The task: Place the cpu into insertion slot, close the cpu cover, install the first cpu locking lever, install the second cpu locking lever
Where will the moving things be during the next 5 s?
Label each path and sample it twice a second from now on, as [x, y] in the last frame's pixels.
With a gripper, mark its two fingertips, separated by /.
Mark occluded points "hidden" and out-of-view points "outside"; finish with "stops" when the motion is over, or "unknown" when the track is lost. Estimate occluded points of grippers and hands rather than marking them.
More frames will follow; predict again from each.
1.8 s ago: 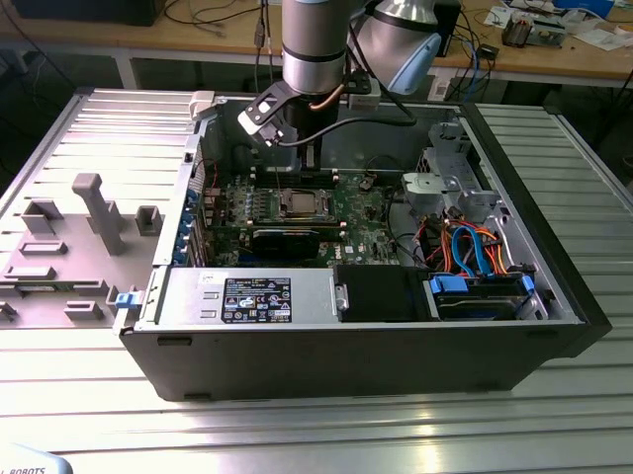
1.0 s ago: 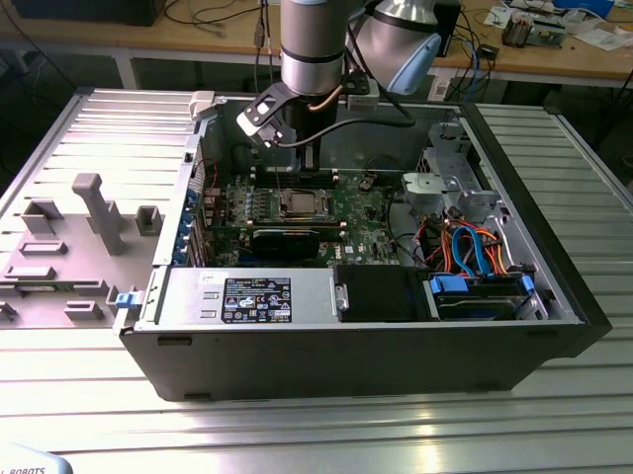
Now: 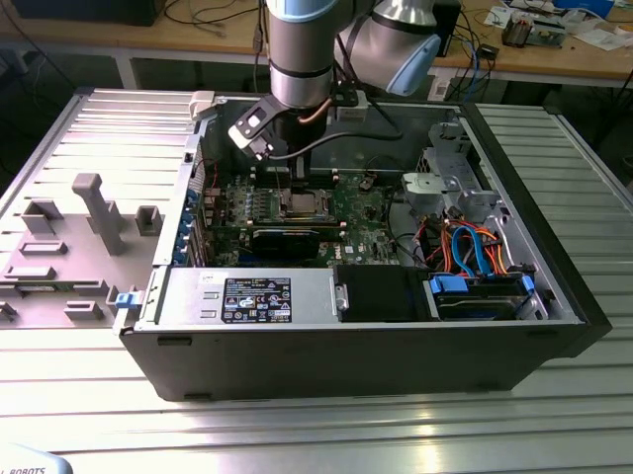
metal CPU socket cover: [287, 197] [287, 197] [287, 197] [287, 197] [287, 197] [288, 197] [289, 198] [296, 200] stops
gripper: [296, 203]/[296, 202] [295, 204]/[295, 204] [295, 204]/[295, 204] [295, 204]/[295, 204] [292, 204]/[292, 204] [288, 205]/[288, 205] [286, 209]/[286, 209] stops

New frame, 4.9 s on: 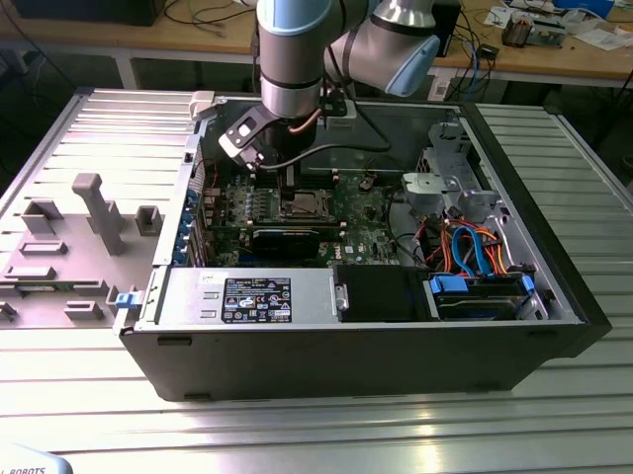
gripper: [285, 209]/[285, 209] [290, 209]/[290, 209] [301, 210]/[301, 210] [302, 210]/[302, 210] [302, 210]/[302, 210] [302, 209]/[302, 209] [303, 200]/[303, 199] [304, 192]/[304, 192] stops

